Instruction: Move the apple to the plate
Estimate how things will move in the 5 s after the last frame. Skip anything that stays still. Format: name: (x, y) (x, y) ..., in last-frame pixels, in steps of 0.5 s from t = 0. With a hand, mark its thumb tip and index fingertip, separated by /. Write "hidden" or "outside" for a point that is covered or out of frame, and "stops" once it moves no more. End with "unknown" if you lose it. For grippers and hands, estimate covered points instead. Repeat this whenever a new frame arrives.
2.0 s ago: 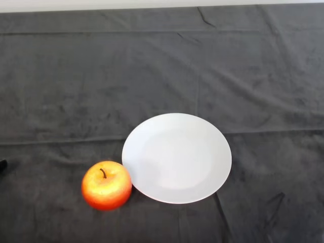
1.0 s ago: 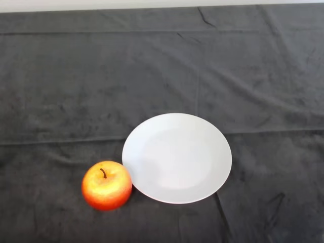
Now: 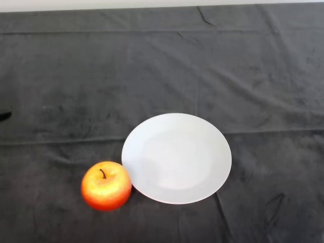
red and yellow apple: (106, 186) (106, 186) (106, 186) (106, 186) (106, 186) (106, 186) (104, 175) (104, 171) (105, 166) (126, 135) (171, 146)
black robot hand: (11, 114)/(0, 20) (53, 108)/(0, 0) (95, 137)/(20, 10) (132, 165)/(80, 47) (145, 195)/(116, 82) (139, 206)/(120, 92) (124, 217)/(110, 111) (127, 197)/(134, 147) (126, 193)/(135, 142) (147, 164)/(156, 110) (188, 178)/(206, 124)

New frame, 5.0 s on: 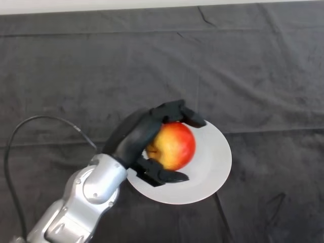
red and yellow apple: (171, 146) (180, 155) (173, 157) (179, 144) (187, 149) (158, 142) (170, 132) (176, 139) (173, 153) (176, 137) (168, 144)
black robot hand: (188, 178)/(206, 124) (194, 187)/(216, 136) (185, 188)/(208, 142) (183, 192)/(204, 102) (179, 184)/(192, 80) (145, 153)/(136, 42) (99, 117)/(60, 0) (40, 82)/(0, 0) outside outside outside

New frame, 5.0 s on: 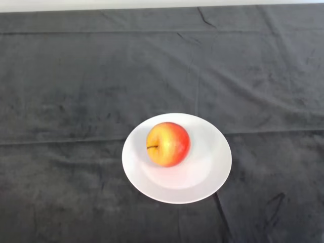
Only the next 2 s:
red and yellow apple: (168, 144) (181, 147) (195, 136) (190, 141) (190, 141)

